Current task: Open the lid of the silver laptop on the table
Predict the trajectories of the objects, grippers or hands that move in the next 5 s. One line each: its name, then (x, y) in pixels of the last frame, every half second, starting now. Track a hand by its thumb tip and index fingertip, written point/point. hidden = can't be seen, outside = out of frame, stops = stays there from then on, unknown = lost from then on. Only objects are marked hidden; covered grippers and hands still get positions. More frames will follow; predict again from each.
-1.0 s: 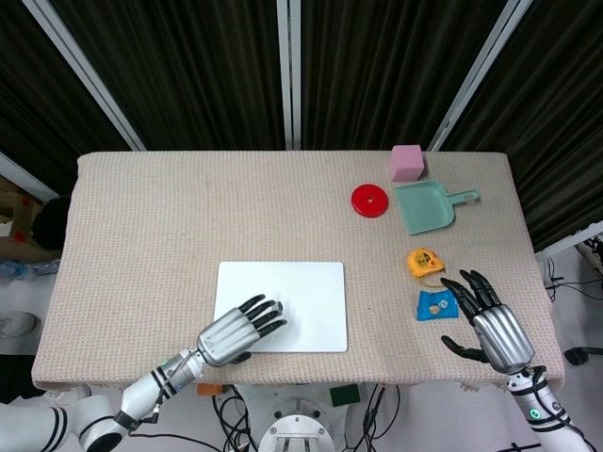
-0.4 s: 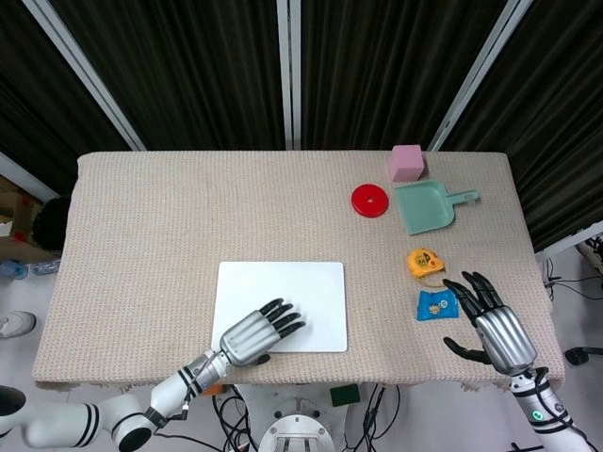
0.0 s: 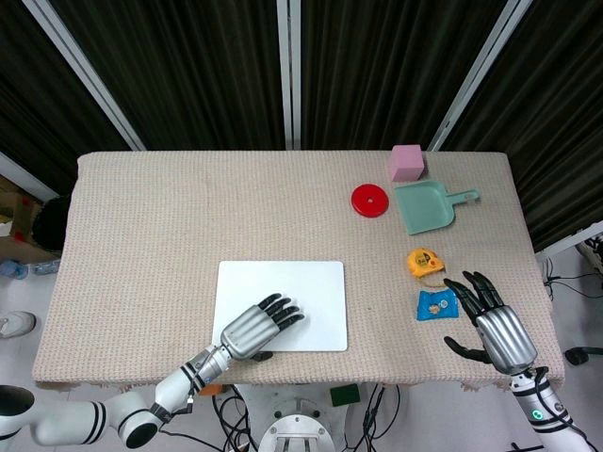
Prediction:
silver laptop: (280, 306) (280, 291) (278, 281) (278, 277) (278, 273) (279, 267) (278, 260) (280, 252) (283, 243) stops
left robot hand: (272, 354)/(303, 316) (272, 335)/(298, 308) (269, 315)/(289, 284) (268, 307)/(286, 277) (269, 298)/(286, 266) (269, 272)/(285, 236) (267, 232)/(283, 194) (262, 202)/(277, 164) (256, 181)/(268, 146) (231, 180)/(241, 144) (178, 205)/(185, 163)
right robot hand: (445, 338)/(444, 281) (436, 337)/(432, 282) (397, 349)/(373, 314) (368, 348)/(342, 316) (349, 345)/(322, 316) (335, 344)/(308, 317) (329, 342)/(302, 314) (326, 340)/(299, 313) (325, 338)/(298, 311) (341, 334)/(315, 304) (379, 326)/(356, 288)

